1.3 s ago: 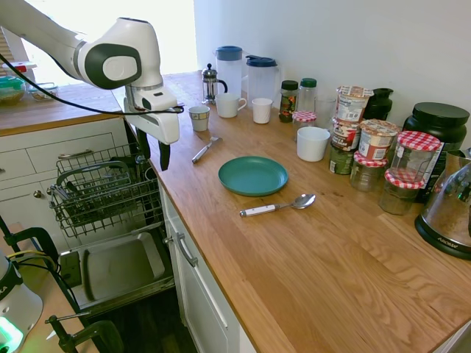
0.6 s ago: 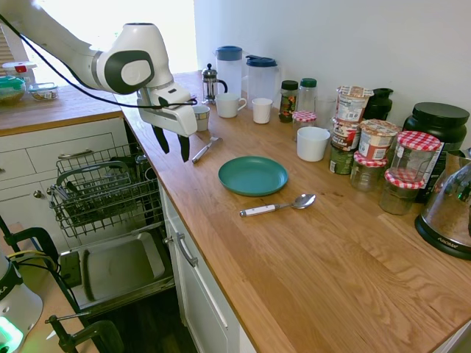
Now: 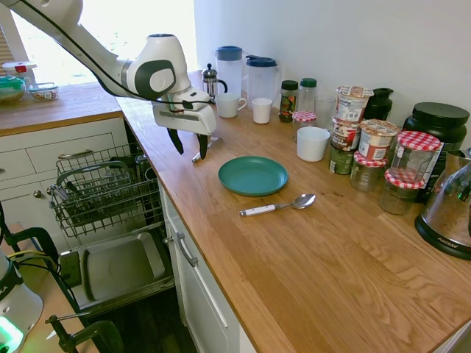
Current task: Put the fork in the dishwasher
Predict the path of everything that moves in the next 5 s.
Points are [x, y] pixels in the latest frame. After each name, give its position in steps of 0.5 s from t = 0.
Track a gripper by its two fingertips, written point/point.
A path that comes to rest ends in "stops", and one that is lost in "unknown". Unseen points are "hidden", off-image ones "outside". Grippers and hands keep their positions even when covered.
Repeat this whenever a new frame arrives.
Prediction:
white-handled fork: [206, 149] [206, 149] [206, 149] [206, 149] [206, 149] [213, 150] [207, 141] [194, 128] [156, 121] [116, 118] [99, 131]
gripper: [204, 156]/[184, 152] [206, 155]/[185, 150] [209, 157]/[188, 152] [210, 158]/[190, 152] [206, 157]/[193, 154] [208, 156]/[202, 154] [215, 152]/[213, 151] [200, 136]/[198, 136] [146, 122]/[143, 121] [114, 118]/[111, 118] [84, 133]/[81, 133]

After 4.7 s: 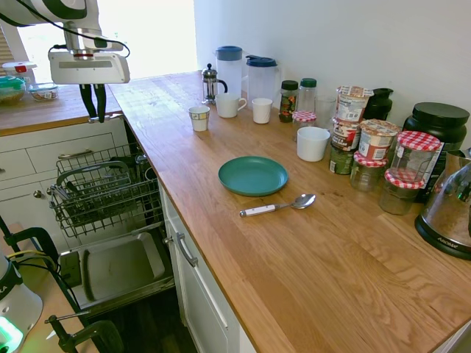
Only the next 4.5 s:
white-handled fork: [105, 118] [97, 138] [89, 158] [88, 168] [92, 168] [93, 171] [95, 172] [97, 174] [97, 176] [97, 179]
gripper: [100, 119]/[98, 119] [81, 142]/[78, 142] [79, 164]/[76, 163] [81, 167]/[78, 167] [85, 167]/[83, 167] [87, 170]/[84, 171] [90, 173]/[88, 174] [92, 174]/[90, 174] [94, 172]/[92, 173] [98, 170]/[89, 171]

